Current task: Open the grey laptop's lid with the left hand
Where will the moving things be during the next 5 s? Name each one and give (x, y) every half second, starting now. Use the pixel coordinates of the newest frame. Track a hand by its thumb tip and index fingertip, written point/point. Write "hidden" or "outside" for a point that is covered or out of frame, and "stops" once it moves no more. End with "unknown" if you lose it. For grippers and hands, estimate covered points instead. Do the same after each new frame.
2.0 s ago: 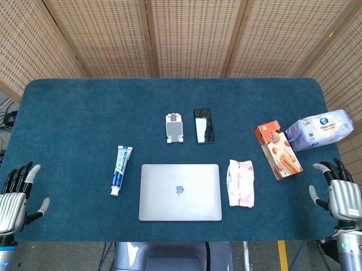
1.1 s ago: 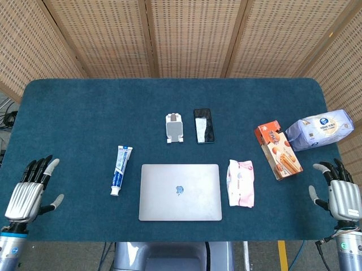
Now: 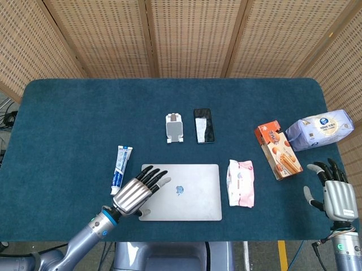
grey laptop: (180, 193) (180, 193) (180, 193) (180, 193) (181, 191) (182, 187) (182, 182) (182, 177) (182, 173) stops
left robot hand: (149, 211)/(170, 178) (169, 223)/(193, 194) (179, 226)/(204, 199) (184, 224)/(207, 197) (186, 221)/(208, 195) (189, 216)/(209, 193) (190, 209)/(208, 190) (190, 197)/(207, 180) (189, 186)/(208, 164) (188, 179)/(205, 156) (186, 172)/(202, 148)
right robot hand: (305, 187)/(308, 166) (307, 189)/(310, 167) (308, 190)/(311, 168) (312, 191)/(315, 169) (314, 191)/(317, 169) (314, 191)/(317, 169) (314, 190)/(316, 169) (308, 189)/(310, 168) (296, 189)/(296, 167) (271, 193)/(267, 173) (245, 202)/(237, 182)

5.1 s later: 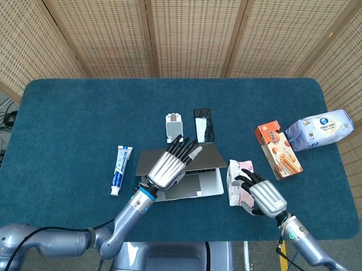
grey laptop: (180, 172) (180, 172) (180, 172) (180, 172) (180, 171) (180, 169) (179, 160) (178, 154) stops
left robot hand: (186, 172)/(201, 147) (183, 170)/(199, 144) (183, 168)/(199, 142) (181, 167)/(197, 140) (177, 159)/(192, 132) (169, 143)/(182, 116) (156, 130)/(167, 102) (144, 121)/(153, 93) (145, 130)/(154, 100) (111, 145)/(115, 112) (61, 177)/(57, 145)
right robot hand: (242, 203)/(232, 183) (222, 206)/(211, 189) (216, 206)/(205, 190) (215, 208)/(203, 193) (215, 208)/(203, 194) (214, 209)/(203, 195) (214, 209)/(203, 195) (215, 209)/(203, 195) (213, 208)/(202, 193) (231, 195)/(221, 177) (277, 177)/(274, 156)

